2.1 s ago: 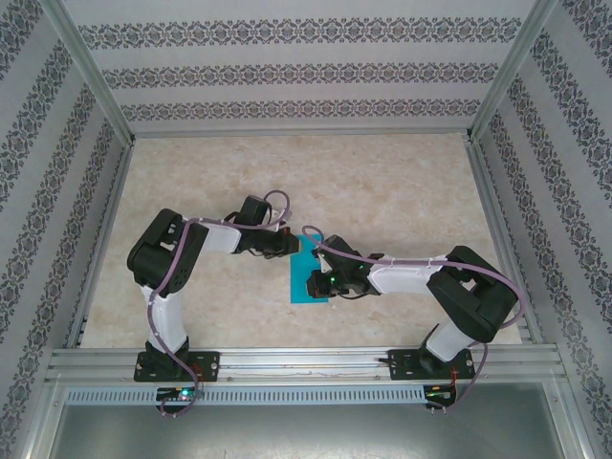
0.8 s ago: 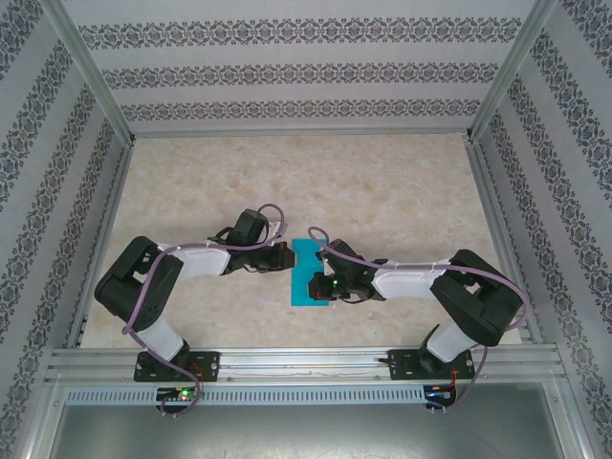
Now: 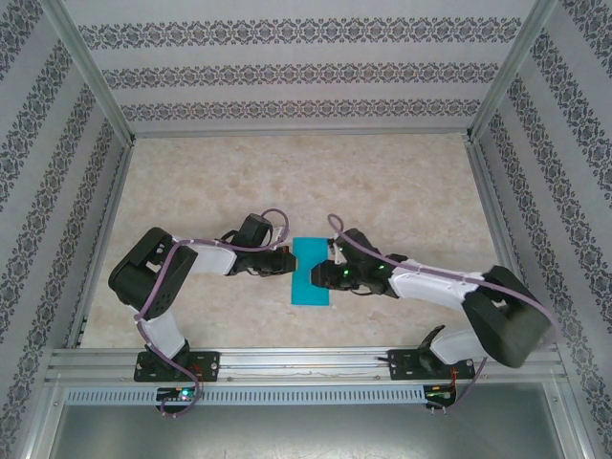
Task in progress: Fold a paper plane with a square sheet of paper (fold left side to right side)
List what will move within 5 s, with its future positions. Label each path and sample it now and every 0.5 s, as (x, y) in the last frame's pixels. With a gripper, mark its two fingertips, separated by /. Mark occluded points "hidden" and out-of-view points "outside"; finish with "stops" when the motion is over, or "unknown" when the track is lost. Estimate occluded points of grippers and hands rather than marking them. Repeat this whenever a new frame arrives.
robot's right gripper: (312, 279)/(321, 280) (331, 296)/(342, 299) (326, 297)/(334, 301) (326, 296)/(333, 298) (323, 293)/(330, 295) (319, 292)/(326, 295) (318, 288)/(328, 291) (319, 290)/(329, 294) (315, 287)/(324, 290) (316, 282)/(324, 286) (316, 266)/(323, 270)

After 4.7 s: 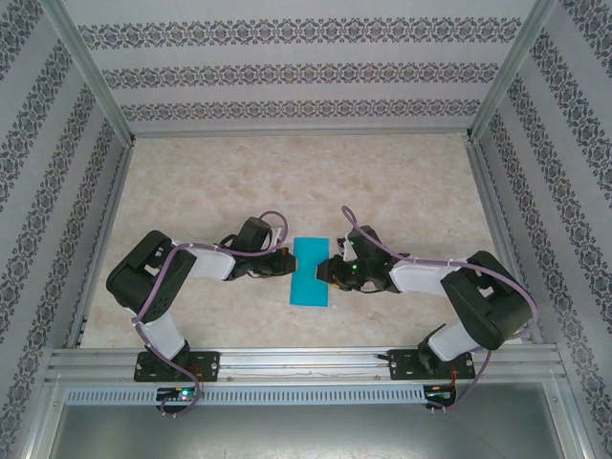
robot's left gripper: (297, 268)/(297, 268) (297, 269)/(297, 269) (292, 256)/(297, 256) (303, 288)/(316, 301) (316, 286)/(332, 307) (317, 288)/(323, 295) (318, 291)/(318, 291) (319, 286)/(319, 286) (323, 287)/(323, 287) (314, 286)/(314, 286) (312, 283)/(312, 283)
robot's right gripper: (316, 276)/(324, 280) (318, 266)/(323, 269) (321, 268)/(321, 268) (324, 268)/(324, 268) (323, 268)/(323, 268) (323, 268)/(323, 268) (326, 249)/(333, 253) (345, 281)/(345, 281) (340, 300)/(340, 300) (323, 301)/(323, 301) (323, 304)/(323, 304)

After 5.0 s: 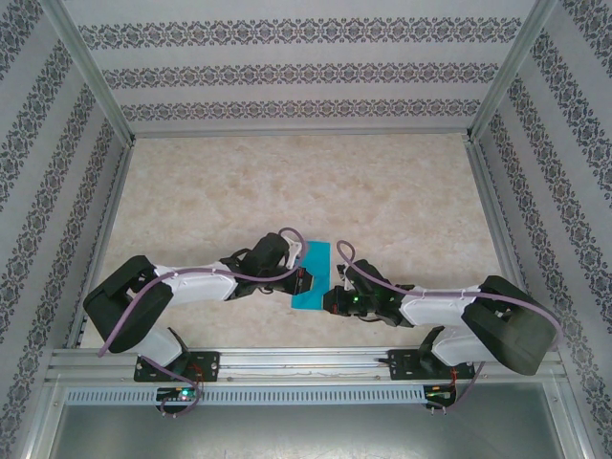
robot's right gripper: (323, 304)/(323, 304) (327, 304)/(327, 304) (329, 304)/(329, 304) (329, 304)/(329, 304) (330, 304)/(330, 304) (330, 304)/(330, 304) (329, 304)/(329, 304) (330, 304)/(330, 304) (324, 288)/(324, 288) (312, 280)/(312, 280) (312, 282)/(312, 282)

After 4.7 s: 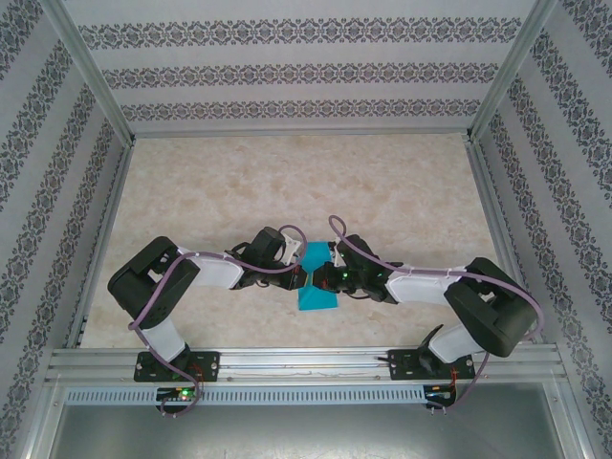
robot's left gripper: (306, 280)/(306, 280) (306, 280)/(306, 280) (306, 280)/(306, 280) (300, 272)/(303, 273) (299, 282)/(300, 282) (306, 300)/(307, 300) stops

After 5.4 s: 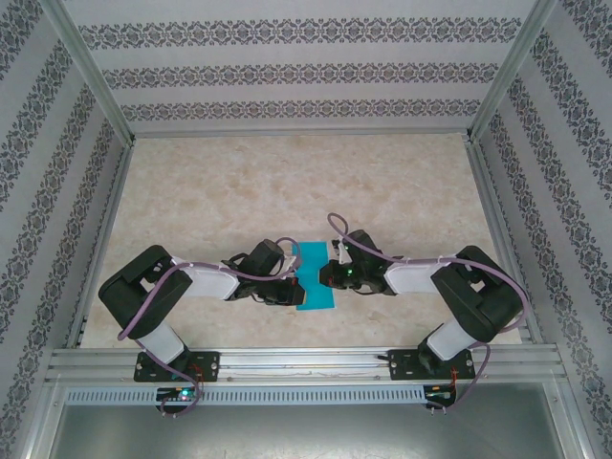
robot's left gripper: (304, 301)/(304, 301) (305, 301)/(305, 301) (305, 301)/(305, 301) (310, 291)/(310, 291) (314, 293)/(314, 293) (313, 295)/(313, 295) (309, 302)/(309, 302) (305, 306)/(305, 306) (300, 309)/(300, 309) (287, 283)/(294, 283) (298, 281)/(306, 281)
robot's right gripper: (321, 278)/(321, 278) (334, 267)/(334, 267) (318, 277)/(318, 277) (321, 279)/(321, 279) (321, 278)/(321, 278) (322, 278)/(322, 278) (322, 279)/(322, 279) (322, 278)/(322, 278) (322, 278)/(322, 278) (325, 258)/(336, 261) (342, 276)/(359, 279)

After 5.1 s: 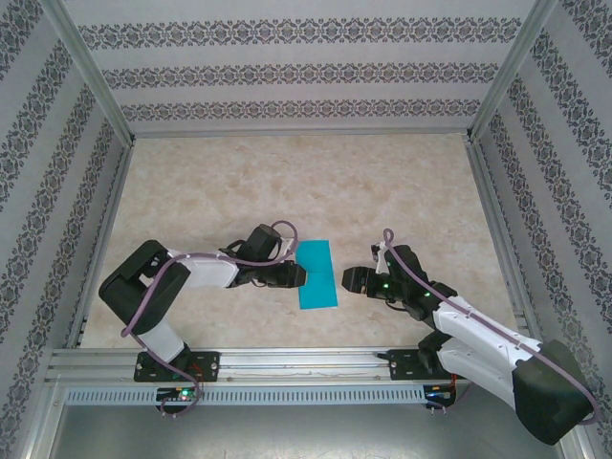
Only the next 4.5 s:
blue folded paper: (316, 274) (313, 271) (310, 270) (309, 269) (308, 269) (307, 268) (306, 269) (311, 247) (317, 219) (314, 219)
robot's left gripper: (301, 280)/(306, 280) (301, 273)/(301, 273) (300, 273)/(300, 273) (299, 272)/(299, 272) (298, 274)/(298, 274) (296, 274)/(296, 274) (293, 277)/(296, 277) (275, 253)/(288, 254) (272, 241)/(285, 243) (292, 240)/(297, 240)
robot's right gripper: (343, 278)/(359, 281) (336, 276)/(350, 280) (314, 263)/(327, 266) (313, 262)/(329, 266) (308, 264)/(322, 268) (304, 262)/(314, 265) (305, 267)/(311, 269) (308, 254)/(308, 254) (323, 223)/(323, 223) (315, 225)/(315, 225)

